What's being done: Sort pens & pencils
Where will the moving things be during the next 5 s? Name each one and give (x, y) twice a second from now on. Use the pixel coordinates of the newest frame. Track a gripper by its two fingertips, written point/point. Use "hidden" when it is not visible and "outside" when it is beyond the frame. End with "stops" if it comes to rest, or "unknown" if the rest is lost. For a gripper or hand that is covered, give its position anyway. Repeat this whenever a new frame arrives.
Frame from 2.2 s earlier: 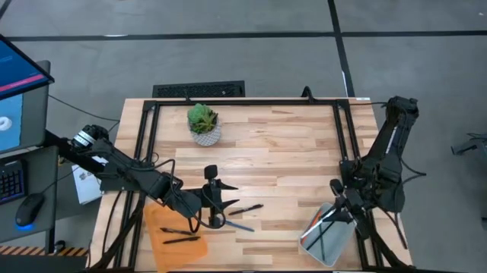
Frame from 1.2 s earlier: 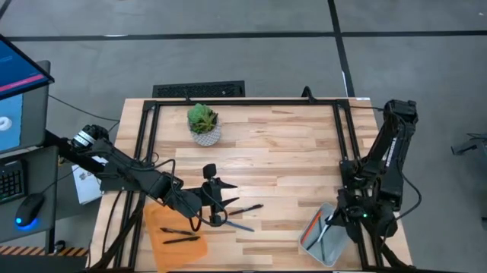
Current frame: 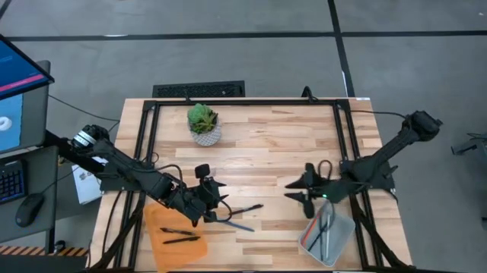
robot's left gripper: (226, 186)/(228, 194) (228, 191)/(228, 199) (237, 196)/(237, 204) (238, 201)/(239, 209) (238, 202)/(240, 209) (241, 207)/(243, 214) (242, 208)/(242, 216) (244, 204)/(244, 212) (248, 208)/(247, 215) (249, 211)/(247, 218) (248, 214)/(246, 220)
robot's right gripper: (286, 195)/(286, 187) (273, 196)/(273, 188) (271, 193)/(271, 185) (274, 199)/(273, 192) stops

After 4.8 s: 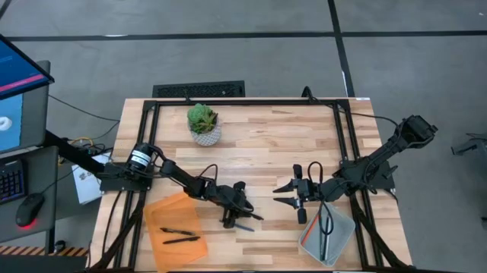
black pen: (247, 213) (247, 213) (247, 213) (247, 212) (247, 212) (248, 208) (248, 203) (236, 200) (208, 213) (185, 235) (181, 236)
robot's left gripper: (248, 213)/(246, 220) (247, 215)/(246, 220) (246, 215)/(244, 220) (245, 215)/(245, 216) (247, 211)/(246, 212) (250, 206)/(249, 207) (256, 201)/(256, 202) (239, 199)/(239, 201) (206, 214)/(206, 215) (184, 236)/(184, 237) (182, 233)/(182, 235)
robot's right gripper: (274, 199)/(273, 192) (274, 199)/(273, 192) (274, 199)/(273, 192) (274, 199)/(273, 192) (274, 199)/(273, 192) (274, 199)/(273, 192) (274, 199)/(273, 192) (280, 208)/(279, 200) (280, 207)/(279, 199) (280, 206)/(279, 198) (277, 202)/(277, 194)

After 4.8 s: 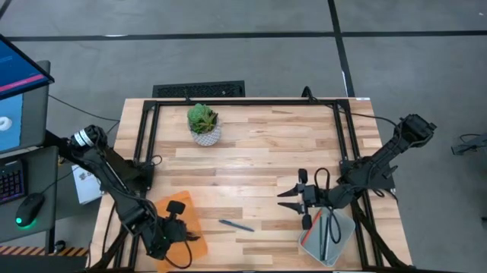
robot's left gripper: (182, 234)/(182, 235) (183, 231)/(182, 235) (191, 223)/(190, 227) (215, 203)/(215, 207) (222, 199)/(221, 204) (220, 203)/(219, 208) (221, 203)/(221, 207) (231, 208)/(230, 212) (236, 217)/(235, 221) (241, 220)/(239, 224) (244, 222)/(242, 226)

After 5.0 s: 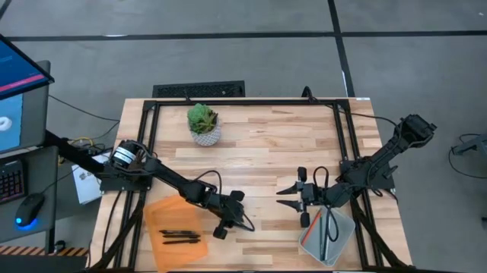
robot's left gripper: (244, 222)/(242, 226) (243, 223)/(241, 227) (245, 226)/(243, 230) (248, 229)/(247, 232) (249, 232)/(248, 235) (249, 229)/(248, 233) (250, 230)/(248, 234) (250, 229)/(248, 233) (249, 230)/(249, 231) (251, 228)/(251, 228) (252, 218)/(252, 218)

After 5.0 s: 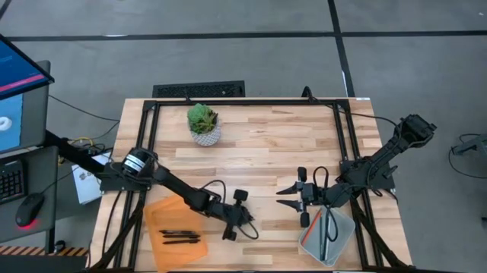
blue pen: hidden hidden hidden hidden hidden hidden (160, 233) (167, 229) (170, 227) stops
robot's left gripper: (252, 218)/(252, 218) (252, 213)/(252, 213) (230, 219)/(229, 220) (196, 248)/(195, 248) (177, 253)/(176, 254) (172, 238)/(172, 239) (173, 240)/(172, 240) (180, 235)/(180, 236) stops

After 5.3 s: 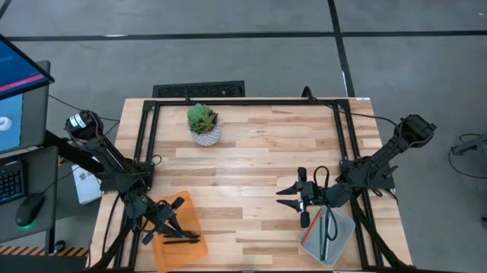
blue pen: (173, 227) (174, 228) (175, 228) (172, 229) (178, 230) (194, 217) stops
robot's left gripper: (183, 236)/(182, 238) (183, 237)/(181, 239) (185, 233)/(183, 235) (182, 238)/(181, 240) (187, 231)/(186, 234) (186, 231)/(183, 235) (185, 239)/(181, 245) (221, 177)/(220, 183) (220, 136)/(222, 140) (224, 142)/(225, 147) (224, 133)/(224, 138)
robot's right gripper: (277, 201)/(277, 193) (277, 201)/(277, 193) (277, 201)/(277, 193) (277, 201)/(277, 193) (277, 201)/(277, 193) (277, 201)/(277, 193) (277, 201)/(277, 193) (276, 183)/(276, 175) (293, 148)/(295, 141) (293, 145)/(294, 138) (301, 138)/(301, 132)

